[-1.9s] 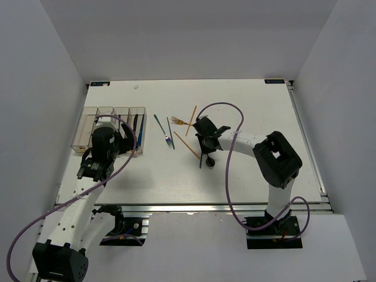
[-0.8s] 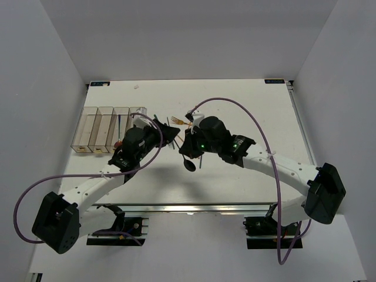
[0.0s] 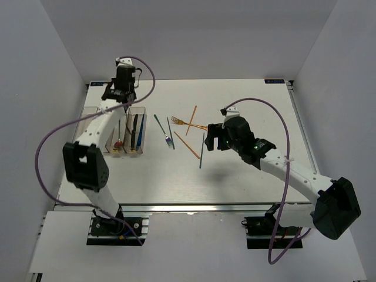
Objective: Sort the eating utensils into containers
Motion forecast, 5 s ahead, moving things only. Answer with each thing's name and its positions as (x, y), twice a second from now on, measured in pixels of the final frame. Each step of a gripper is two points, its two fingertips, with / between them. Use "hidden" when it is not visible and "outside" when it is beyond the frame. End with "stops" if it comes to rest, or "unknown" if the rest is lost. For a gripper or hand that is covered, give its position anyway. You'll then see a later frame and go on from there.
black spoon: (127, 119) (122, 128) (120, 130) (120, 130) (120, 130) (120, 130) (120, 130) (120, 130) (120, 130) hidden hidden
dark teal chopstick: (202, 150) (202, 150) (202, 150) (202, 150) (202, 150) (205, 152) (208, 153) (195, 148) (175, 148) (160, 143) hidden
robot's left gripper: (123, 94)/(123, 94) (117, 111)/(117, 111) (113, 115)/(119, 116) (89, 97)/(110, 91) (102, 147)/(121, 139) (105, 144)/(124, 137) (109, 144)/(128, 137) (149, 141)/(161, 135) (166, 140)/(175, 134) (158, 117)/(158, 117) (97, 104)/(97, 104)
robot's right gripper: (205, 141)/(222, 138) (205, 146)/(221, 141) (205, 146)/(221, 142) (200, 141)/(215, 137) (202, 148)/(210, 146) (201, 149)/(205, 149) (208, 151)/(208, 151) (196, 145)/(196, 145) (174, 150)/(174, 150) (178, 143)/(190, 140) (204, 148)/(218, 145)

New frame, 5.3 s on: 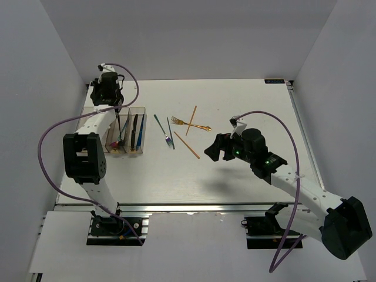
orange chopstick: (187, 145) (187, 145) (187, 145) (188, 145) (190, 150) (177, 150) hidden hidden (110, 130) stops
robot's left gripper: (91, 96)/(91, 96) (83, 106)/(95, 105) (70, 84)/(89, 74) (86, 121)/(105, 110) (116, 124)/(132, 117) (164, 133)/(174, 131) (149, 109)/(149, 109) (90, 104)/(90, 104) (85, 110)/(93, 110) (69, 94)/(89, 85) (86, 131)/(105, 120)
robot's right gripper: (205, 150)/(219, 147) (204, 152)/(218, 148) (188, 145)/(200, 140) (192, 150)/(193, 149) (198, 160)/(198, 160) (173, 150)/(173, 150) (177, 149)/(189, 145) (193, 150)/(206, 147) (193, 153)/(207, 148) (191, 143)/(207, 141) (186, 119)/(197, 119)

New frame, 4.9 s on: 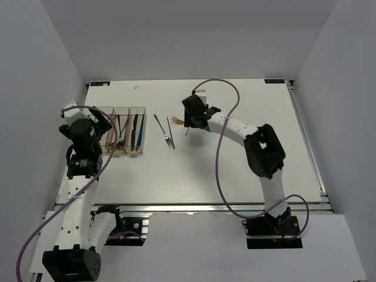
gold fork: (191, 124) (191, 124) (191, 125) (191, 126) (192, 134) (193, 140) (180, 140) (169, 142) (162, 141) (147, 121) hidden
robot's left gripper: (82, 127)/(101, 116) (98, 130)/(116, 122) (102, 129)/(120, 121) (104, 129)/(122, 121) (104, 129)/(122, 122) (116, 128)/(132, 121) (155, 130)/(165, 126) (156, 132)/(165, 127) (165, 129)/(165, 129) (116, 97)/(117, 97) (76, 94)/(78, 94)
robot's right gripper: (189, 123)/(200, 123) (188, 131)/(196, 127) (190, 127)/(195, 122) (191, 129)/(194, 125) (192, 129)/(193, 129) (195, 140)/(195, 140) (175, 141)/(175, 141) (169, 141)/(169, 141) (165, 145)/(165, 145) (191, 140)/(206, 135) (201, 157)/(216, 150)

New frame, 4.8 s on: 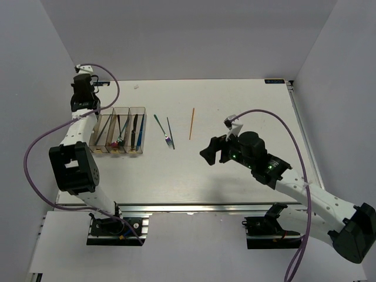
iridescent fork: (163, 131) (163, 131) (163, 131) (163, 131) (163, 131) (163, 131) (163, 131) (163, 131) (163, 131) (165, 139) (162, 143)
robot's left gripper: (79, 97)/(80, 97) (75, 98)/(76, 98) (80, 112)/(84, 113) (63, 96)/(83, 95) (60, 112)/(76, 96) (90, 138)/(106, 126) (100, 139)/(116, 128) (100, 139)/(117, 129) (101, 139)/(117, 129) (102, 139)/(119, 129) (134, 144)/(144, 136)
robot's right gripper: (200, 152)/(215, 145) (200, 162)/(213, 154) (199, 161)/(213, 153) (198, 164)/(211, 157) (179, 148)/(189, 144) (161, 138)/(166, 134) (163, 132)/(168, 129) (163, 133)/(167, 130) (161, 133)/(164, 131) (167, 140)/(167, 140) (171, 136)/(171, 136)

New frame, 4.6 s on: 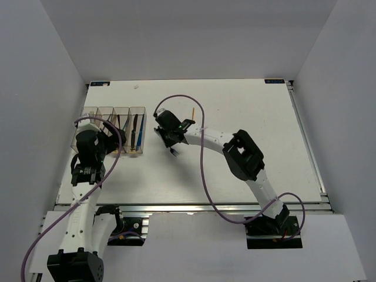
iridescent fork: (166, 142) (160, 143) (154, 145) (137, 135) (96, 120) (77, 117) (79, 124) hidden hidden hidden hidden
robot's left gripper: (107, 140)/(123, 131) (142, 141)/(150, 133) (151, 137)/(155, 132) (138, 110)/(138, 110) (79, 97)/(79, 97) (67, 99)/(67, 99) (67, 111)/(67, 111) (65, 118)/(71, 117) (47, 104)/(63, 96) (60, 96)/(77, 85) (67, 138)/(83, 121)
robot's right gripper: (167, 143)/(167, 143) (168, 136)/(168, 136) (155, 148)/(155, 148) (165, 144)/(181, 136) (197, 151)/(212, 145) (195, 156)/(209, 149) (194, 155)/(209, 149) (195, 155)/(209, 149) (195, 155)/(210, 149) (192, 146)/(209, 141) (191, 121)/(202, 120)

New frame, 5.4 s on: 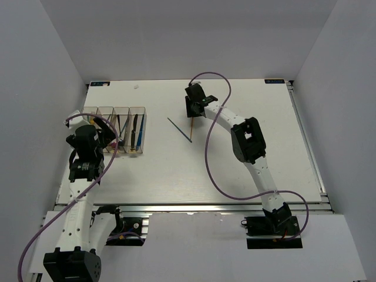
orange chopstick: (192, 123) (196, 123) (214, 140) (213, 142) (199, 152) (193, 155) hidden hidden hidden hidden hidden
robot's left gripper: (90, 140)/(107, 128) (94, 139)/(111, 128) (106, 135)/(123, 126) (158, 136)/(167, 130) (173, 136)/(181, 131) (176, 133)/(183, 130) (182, 132)/(182, 132) (160, 107)/(160, 107) (89, 96)/(90, 96) (86, 101)/(86, 101) (86, 107)/(101, 105)
robot's right gripper: (191, 115)/(198, 114) (195, 113)/(196, 113) (211, 127)/(211, 127) (210, 127)/(210, 127) (187, 139)/(187, 139) (184, 141)/(184, 141) (178, 141)/(178, 141) (184, 135)/(196, 131) (198, 137)/(211, 133) stops

